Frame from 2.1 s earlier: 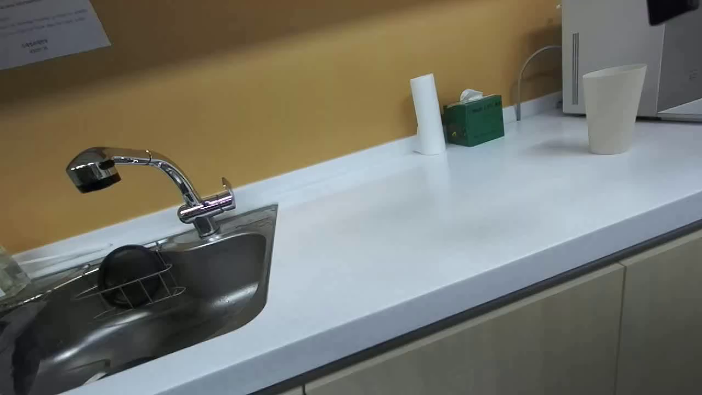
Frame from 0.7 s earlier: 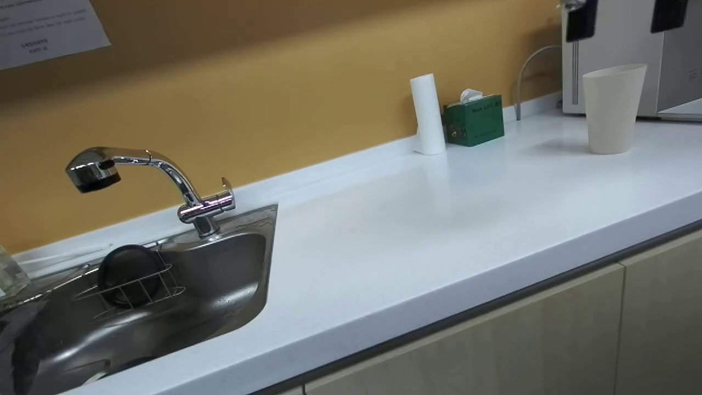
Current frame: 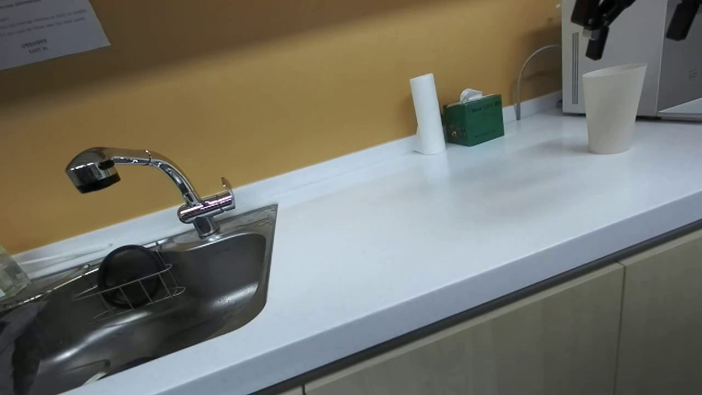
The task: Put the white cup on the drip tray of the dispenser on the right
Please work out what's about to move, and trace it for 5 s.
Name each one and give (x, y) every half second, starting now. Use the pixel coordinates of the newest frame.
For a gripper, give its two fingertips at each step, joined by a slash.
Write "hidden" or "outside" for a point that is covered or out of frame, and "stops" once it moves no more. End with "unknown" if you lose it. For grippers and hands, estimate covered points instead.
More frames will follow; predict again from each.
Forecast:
white cup: (613, 109) (613, 109) (613, 109) (613, 109) (613, 109) (613, 109) (612, 108) (610, 108) (609, 108) (608, 108) (609, 95)
robot gripper: (593, 57)/(676, 38) (604, 63)/(685, 44) (615, 69)/(694, 49) (624, 75)/(701, 54) (611, 86)/(687, 65) (599, 96)/(673, 75) (595, 99)/(667, 80) (591, 102)/(662, 84) (587, 104)/(655, 88) (583, 106)/(644, 92) (584, 94)/(643, 80)

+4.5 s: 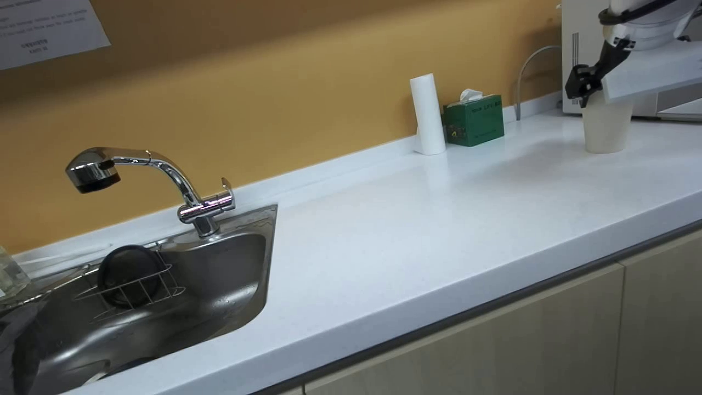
white cup: (608, 108) (609, 94) (611, 80) (659, 60) (696, 55) hidden hidden hidden hidden hidden hidden
robot gripper: (582, 106)/(643, 92) (584, 93)/(643, 79) (586, 79)/(643, 66) (635, 54)/(681, 43) (679, 45)/(701, 34) outside outside outside outside outside outside

